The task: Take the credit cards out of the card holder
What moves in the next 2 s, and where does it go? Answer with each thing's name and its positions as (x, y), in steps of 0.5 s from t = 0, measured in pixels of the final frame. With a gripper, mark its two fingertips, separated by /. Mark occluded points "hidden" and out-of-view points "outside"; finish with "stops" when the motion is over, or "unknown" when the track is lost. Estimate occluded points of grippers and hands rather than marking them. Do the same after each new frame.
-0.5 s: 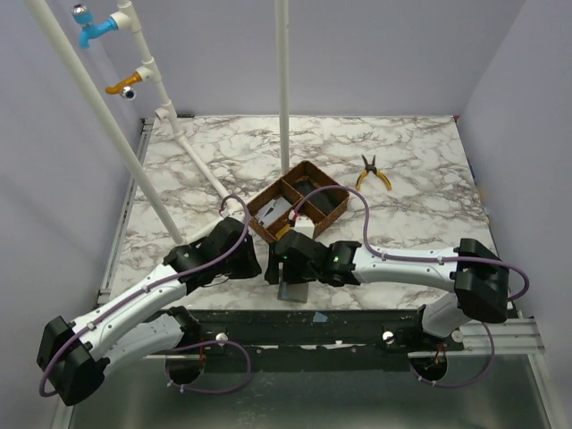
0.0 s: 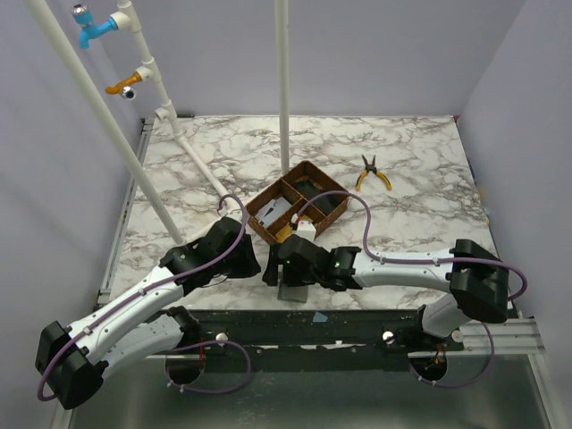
robot's left gripper: (255, 268)/(259, 268) (256, 269)/(260, 268) (263, 261)/(268, 260) (260, 243)/(284, 243) (256, 224)/(285, 225)
robot's right gripper: (264, 278)/(288, 277) (270, 285)/(294, 286) (268, 273)/(293, 273) (291, 242)/(318, 246) (310, 228)/(336, 234)

